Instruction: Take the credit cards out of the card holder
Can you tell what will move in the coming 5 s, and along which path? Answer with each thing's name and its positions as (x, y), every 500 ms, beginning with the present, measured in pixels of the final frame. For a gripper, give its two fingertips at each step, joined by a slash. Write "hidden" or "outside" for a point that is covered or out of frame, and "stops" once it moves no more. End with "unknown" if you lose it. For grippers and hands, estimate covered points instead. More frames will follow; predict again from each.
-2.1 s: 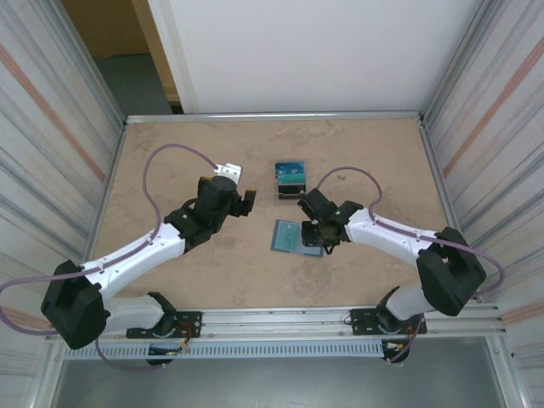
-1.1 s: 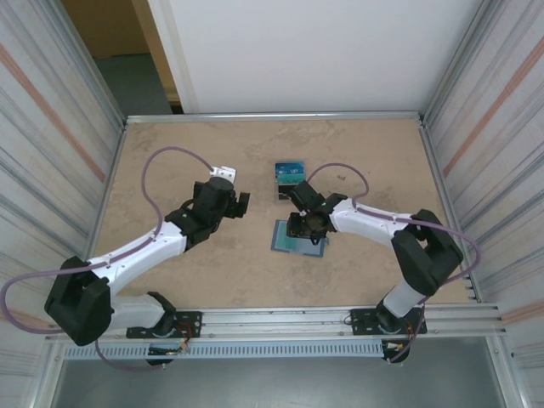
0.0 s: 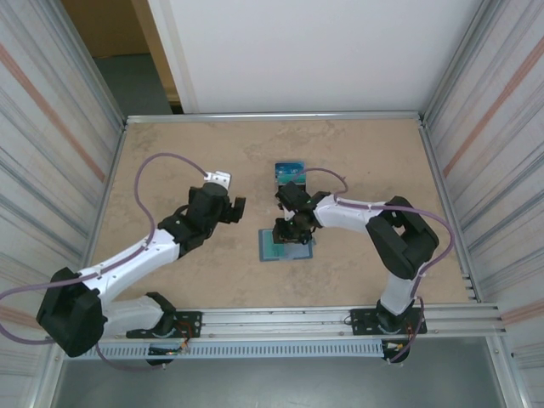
robot's left gripper: (207, 190)/(238, 197) (227, 218)/(255, 230) (236, 227)/(261, 242) (236, 230)/(261, 244) (236, 229)/(261, 244) (236, 229)/(261, 244) (236, 229)/(261, 244) (236, 229)/(261, 244) (236, 229)/(261, 244) (235, 225)/(260, 241) (245, 219)/(269, 236)
robot's right gripper: (277, 240)/(284, 240) (284, 244)/(288, 244) (282, 243)/(286, 244) (281, 241)/(285, 242) (280, 242)/(283, 242) (280, 242)/(282, 243) (279, 243)/(281, 243) (281, 243)/(281, 243) (284, 243)/(284, 243) stops

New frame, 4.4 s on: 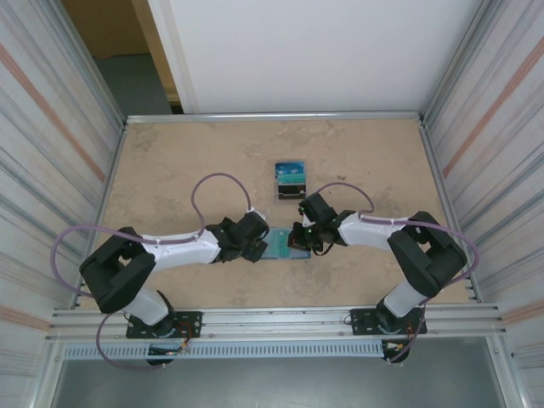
teal credit card: (280, 243) (281, 243) (281, 243) (283, 243) (286, 241) (293, 230) (300, 218) (298, 210) (293, 202) (286, 193) (277, 182)
robot's left gripper: (234, 228)/(259, 244) (244, 217)/(269, 234) (246, 221)/(269, 238) (248, 221)/(271, 239) (248, 221)/(271, 239) (244, 219)/(268, 238) (235, 193)/(263, 202) (261, 194)/(277, 202) (280, 197)/(287, 203) (286, 200)/(286, 200) (275, 192)/(275, 192)
robot's right gripper: (289, 244)/(289, 244) (287, 242)/(292, 244) (287, 241)/(291, 243) (286, 241)/(289, 242) (292, 239)/(292, 239) (308, 233)/(308, 233) (309, 218)/(309, 218) (300, 204)/(301, 204) (297, 198)/(297, 198) (297, 197)/(298, 197) (294, 197)/(301, 193)

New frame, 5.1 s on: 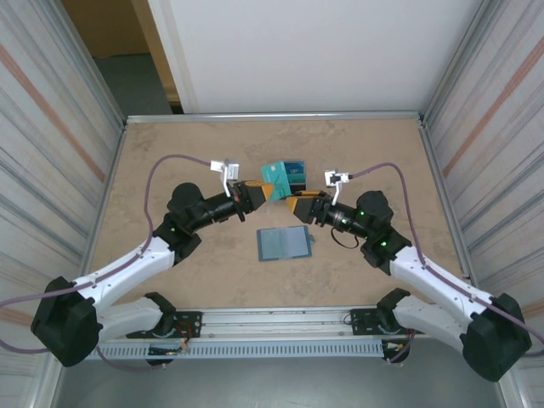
teal credit card: (275, 180) (270, 167) (271, 167) (272, 179) (274, 191) (276, 200) (282, 198) (288, 192) (292, 173) stops
robot's left gripper: (272, 185)/(272, 186) (268, 176)/(268, 176) (267, 175)/(270, 177) (240, 154)/(259, 171) (252, 156)/(261, 184) (268, 179)/(266, 200) (276, 198)/(274, 206) (278, 190)/(278, 191) (290, 169)/(290, 170) stops
robot's right gripper: (288, 199)/(294, 195) (272, 187)/(277, 181) (277, 180)/(277, 179) (303, 178)/(303, 178) (296, 194)/(296, 194) (284, 207)/(285, 207) (285, 209)/(285, 209) (294, 213)/(311, 193) (317, 190)/(345, 179) (326, 182)/(356, 179) (328, 185)/(357, 182)

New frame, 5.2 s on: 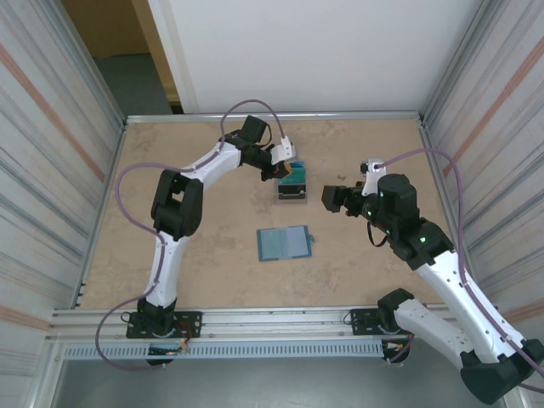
robot's left gripper: (292, 171)/(292, 172) (293, 172)/(293, 172) (291, 172)/(291, 176) (287, 168)/(288, 175) (241, 161)/(262, 183) (191, 190)/(222, 192) (186, 201)/(217, 200) (186, 202)/(217, 201) (186, 203)/(217, 201) (187, 200)/(218, 199) (194, 194)/(225, 196)
robot's right gripper: (327, 186)/(356, 183) (327, 186)/(356, 183) (327, 187)/(356, 184) (327, 189)/(354, 188) (301, 219)/(317, 216) (269, 244)/(277, 241) (260, 251)/(271, 247) (261, 250)/(272, 246) (265, 250)/(273, 247) (272, 247)/(277, 245) (281, 240)/(287, 238)

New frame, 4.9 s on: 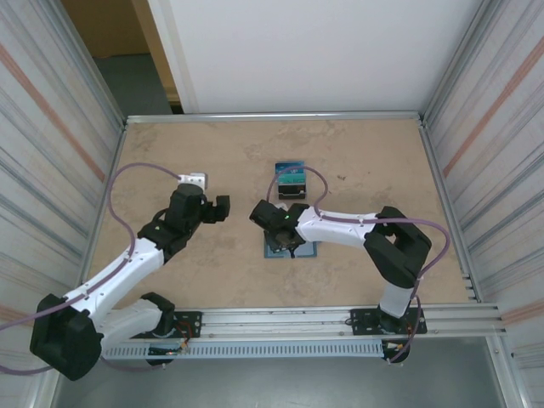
robot's left gripper: (192, 196)/(223, 197) (207, 194)/(238, 201) (232, 201)/(259, 216) (245, 216)/(268, 234) (250, 228)/(269, 245) stops
robot's right gripper: (278, 241)/(284, 240) (297, 241)/(303, 240) (314, 234)/(320, 234) (302, 226)/(307, 227) (290, 235)/(294, 235) (286, 237)/(289, 238) stops

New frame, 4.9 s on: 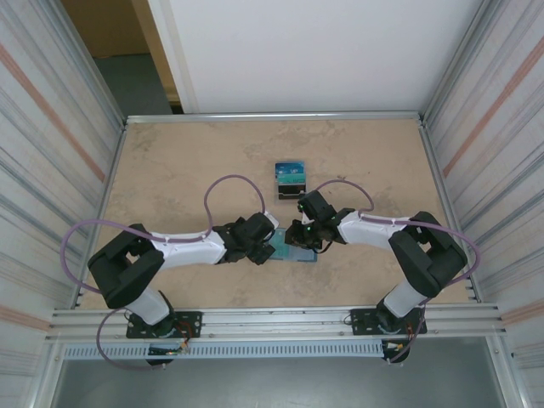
robot's left gripper: (248, 228)/(268, 247) (249, 229)/(268, 248) (249, 229)/(268, 248) (249, 229)/(268, 249) (249, 229)/(269, 248) (249, 229)/(269, 249) (257, 217)/(279, 236) (254, 220)/(275, 239) stops

